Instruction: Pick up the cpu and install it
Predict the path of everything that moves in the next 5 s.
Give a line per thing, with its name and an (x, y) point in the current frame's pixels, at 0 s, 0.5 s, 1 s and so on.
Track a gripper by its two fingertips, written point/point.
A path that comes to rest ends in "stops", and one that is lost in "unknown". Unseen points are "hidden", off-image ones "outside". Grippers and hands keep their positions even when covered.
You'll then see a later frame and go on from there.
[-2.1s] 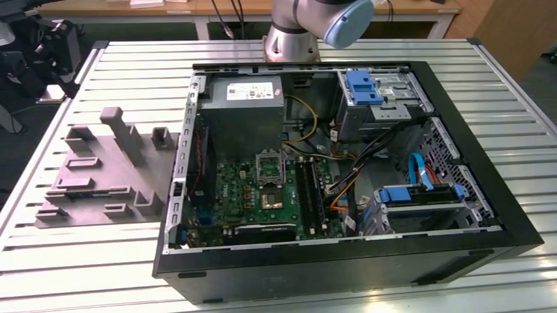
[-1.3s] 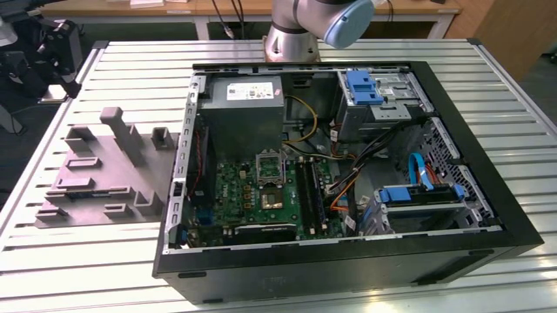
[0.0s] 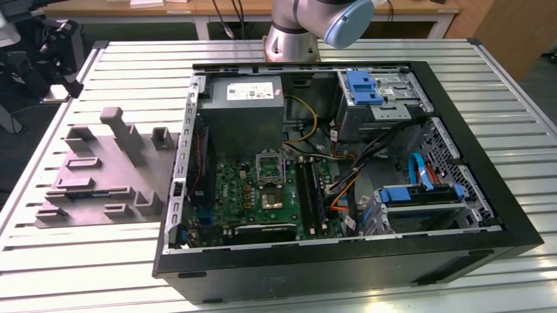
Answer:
square CPU chip: (58, 94) (60, 94) (61, 94) (63, 94) (65, 94) (67, 94) (68, 94) (69, 94) stops
gripper: (77, 98)/(50, 99) (78, 98)/(51, 99) (80, 98)/(52, 99) (82, 98)/(55, 99) (85, 98)/(58, 99) (86, 98)/(59, 99) (87, 98)/(60, 99) (88, 98)/(61, 99) stops

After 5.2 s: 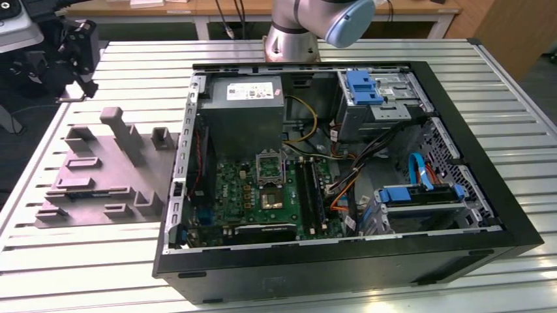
square CPU chip: (73, 93) (74, 93) (75, 93) (76, 93) (77, 93) (78, 93) (79, 93) (80, 93) (81, 93) stops
gripper: (92, 98)/(65, 99) (93, 98)/(66, 99) (94, 98)/(66, 99) (94, 98)/(67, 99) (95, 98)/(68, 99) (96, 97)/(69, 99) (98, 97)/(70, 98) (99, 97)/(71, 98) (100, 97)/(73, 98) (103, 97)/(76, 98) (105, 97)/(78, 98)

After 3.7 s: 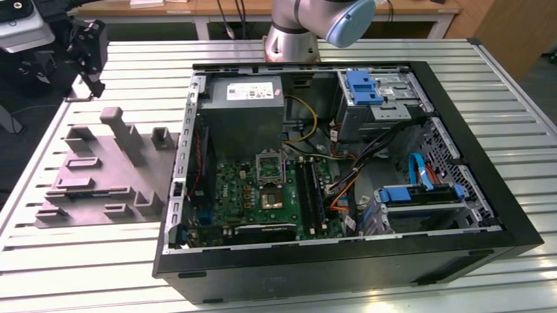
square CPU chip: (80, 93) (82, 93) (84, 93) (86, 93) (88, 93) (89, 93) (91, 93) (92, 93) stops
gripper: (99, 97)/(72, 98) (101, 97)/(74, 98) (104, 97)/(77, 98) (106, 97)/(78, 98) (108, 97)/(81, 98) (109, 97)/(82, 98) (111, 97)/(84, 98) (112, 97)/(85, 98) stops

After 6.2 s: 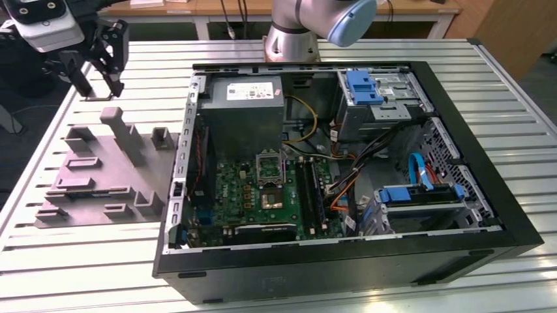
square CPU chip: (97, 93) (99, 93) (100, 93) (101, 93) (102, 93) (103, 93) (104, 93) (105, 93) (107, 93) stops
gripper: (118, 96)/(91, 97) (119, 96)/(92, 97) (120, 96)/(93, 97) (121, 96)/(94, 97) (122, 96)/(95, 97) (123, 96)/(96, 97) (124, 96)/(97, 97) (125, 96)/(98, 97) (127, 96)/(100, 97) stops

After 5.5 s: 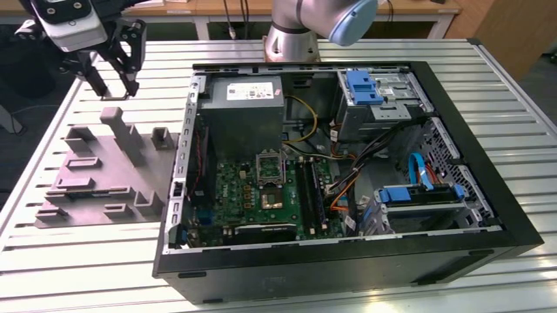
square CPU chip: (113, 92) (115, 92) (117, 92) (119, 92) (121, 92) (122, 92) (124, 92) (125, 92) stops
gripper: (133, 96)/(107, 97) (135, 96)/(108, 97) (137, 96)/(110, 97) (138, 96)/(111, 96) (139, 95)/(113, 96) (141, 95)/(114, 96) (143, 95)/(116, 96) (144, 95)/(117, 96) stops

